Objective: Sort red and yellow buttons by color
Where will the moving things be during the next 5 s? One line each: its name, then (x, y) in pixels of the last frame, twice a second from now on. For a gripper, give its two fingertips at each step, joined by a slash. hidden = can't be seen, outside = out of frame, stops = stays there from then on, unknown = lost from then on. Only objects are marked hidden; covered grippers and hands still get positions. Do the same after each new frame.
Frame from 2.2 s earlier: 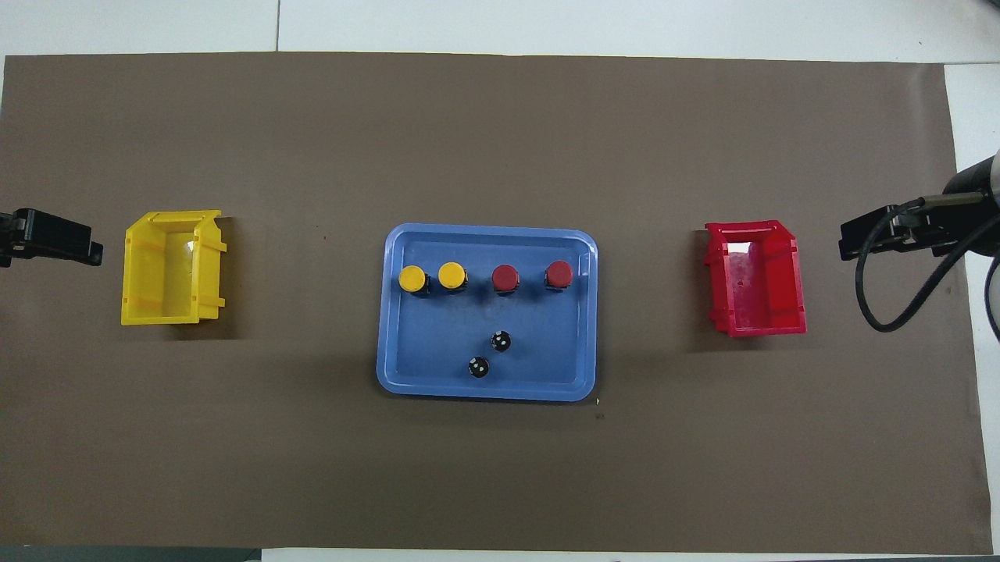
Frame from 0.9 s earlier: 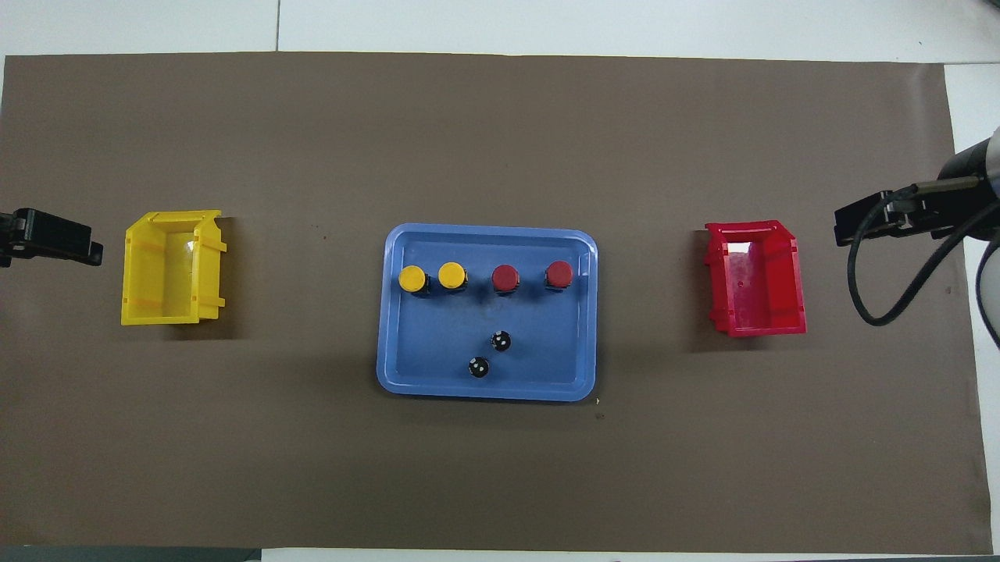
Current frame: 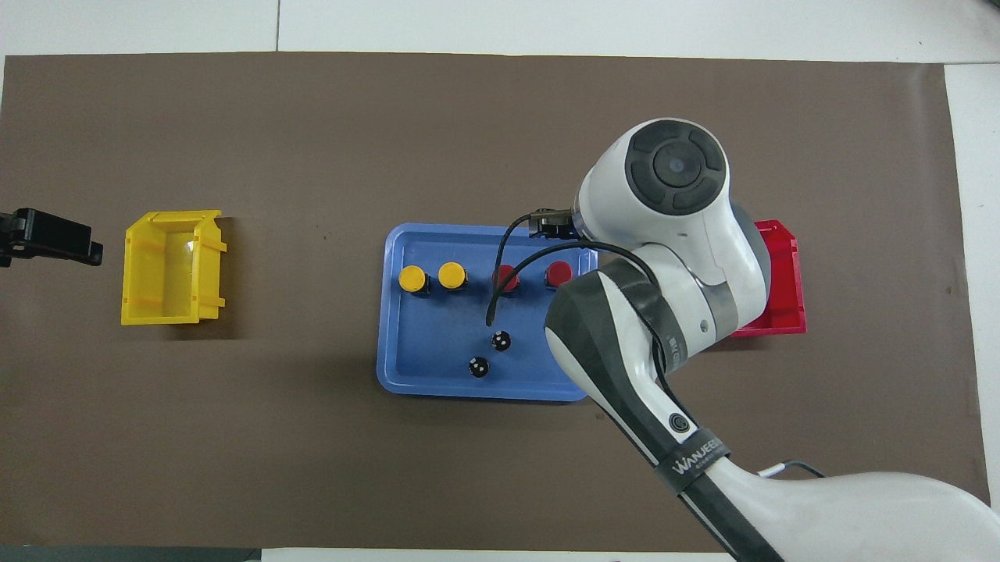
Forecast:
yellow push button: (414, 279) (414, 279) (414, 279) (414, 279) (414, 279) (414, 279) (414, 279) (414, 279) (410, 276) (333, 256) (194, 250)
robot's left gripper: (90, 253)/(4, 256) (90, 253)/(4, 256) (91, 256)/(5, 258) (91, 259)/(5, 261) (111, 240)/(27, 241) (326, 234)/(257, 239) (427, 256)/(378, 260) (428, 268)/(382, 272) (429, 274)/(388, 278) (361, 240)/(332, 245) (170, 241)/(141, 242)
robot's right gripper: (616, 227)/(552, 227) (601, 252)/(541, 253) (592, 255)/(537, 256) (585, 269)/(534, 271) (576, 272)/(543, 273) (603, 249)/(576, 250) (777, 242)/(747, 246) (782, 267)/(755, 271) (775, 287)/(750, 292) (782, 289)/(744, 296) (774, 230)/(722, 238)

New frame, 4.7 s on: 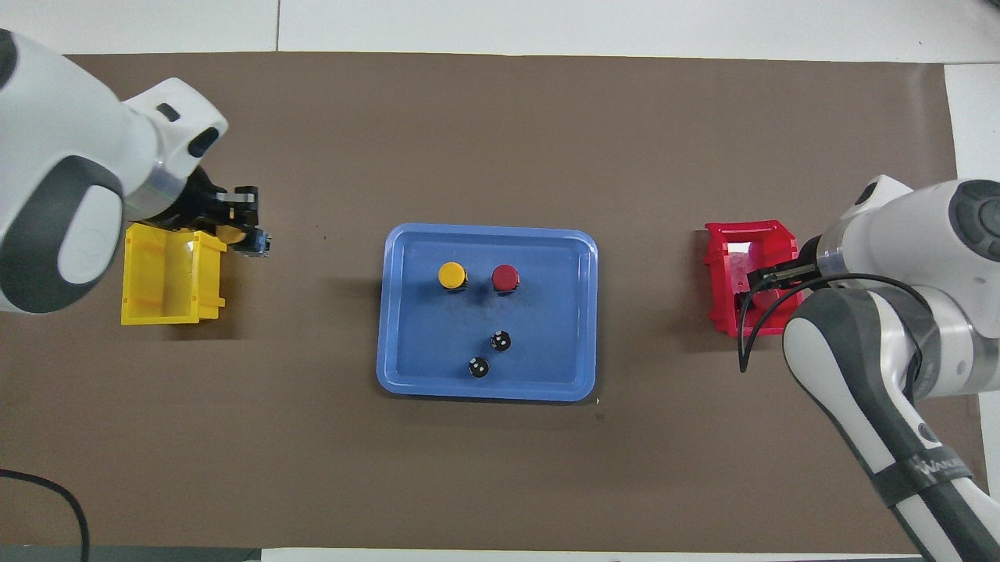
red push button: (505, 279) (505, 279) (505, 279) hidden hidden hidden (655, 208) (718, 214) (759, 233) (759, 247) (753, 256)
yellow push button: (242, 237) (150, 261) (164, 281) (169, 283) (169, 283) (169, 283) (169, 283) hidden (169, 283) stops
robot's left gripper: (250, 224)/(219, 227) (146, 249)/(117, 249) (160, 273)/(134, 273) (169, 277)/(144, 277) (171, 272)/(128, 273) (100, 226)/(25, 224) (135, 216)/(55, 214) (375, 216)/(312, 222) (472, 243)/(415, 251) (471, 257)/(417, 265) (457, 262)/(434, 267)
robot's right gripper: (800, 272)/(756, 281) (648, 222)/(591, 225) (543, 241)/(491, 242) (530, 259)/(481, 261) (529, 270)/(484, 272) (517, 272)/(492, 273) (587, 216)/(559, 216) (753, 201)/(723, 203) (777, 218)/(751, 221) (776, 233)/(751, 236) (769, 245)/(745, 247)

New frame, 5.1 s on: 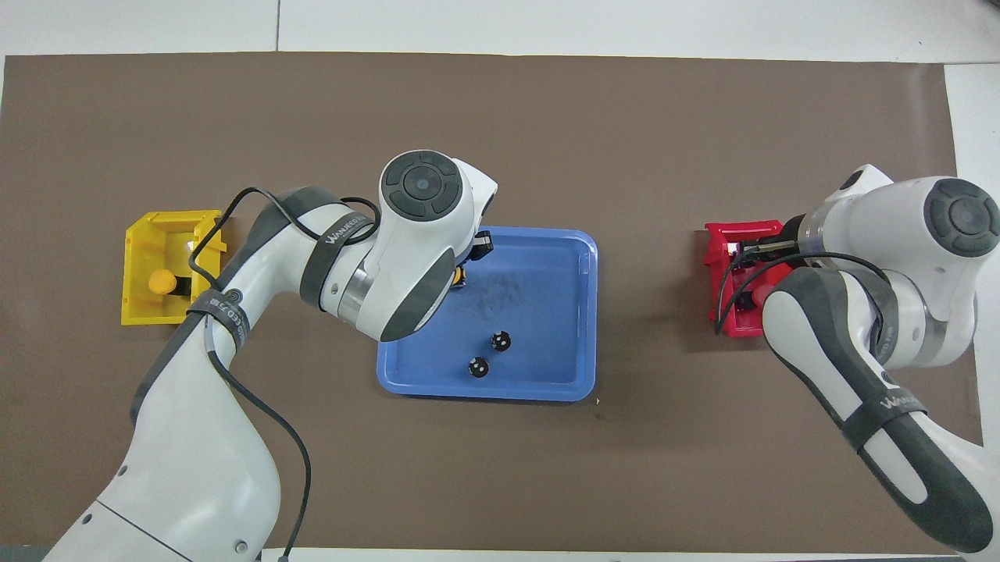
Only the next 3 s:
yellow push button: (450, 275) (355, 217) (192, 195) (144, 208) (161, 240) (173, 259) (173, 259)
robot's left gripper: (454, 258)/(432, 263) (353, 198)/(327, 205) (185, 181)/(156, 181) (132, 173)/(104, 173) (135, 205)/(125, 206) (134, 215)/(129, 215) (152, 202)/(90, 202)
robot's right gripper: (767, 248)/(743, 250) (770, 250)/(735, 254) (809, 227)/(757, 234) (921, 220)/(842, 229) outside/(920, 230) stops

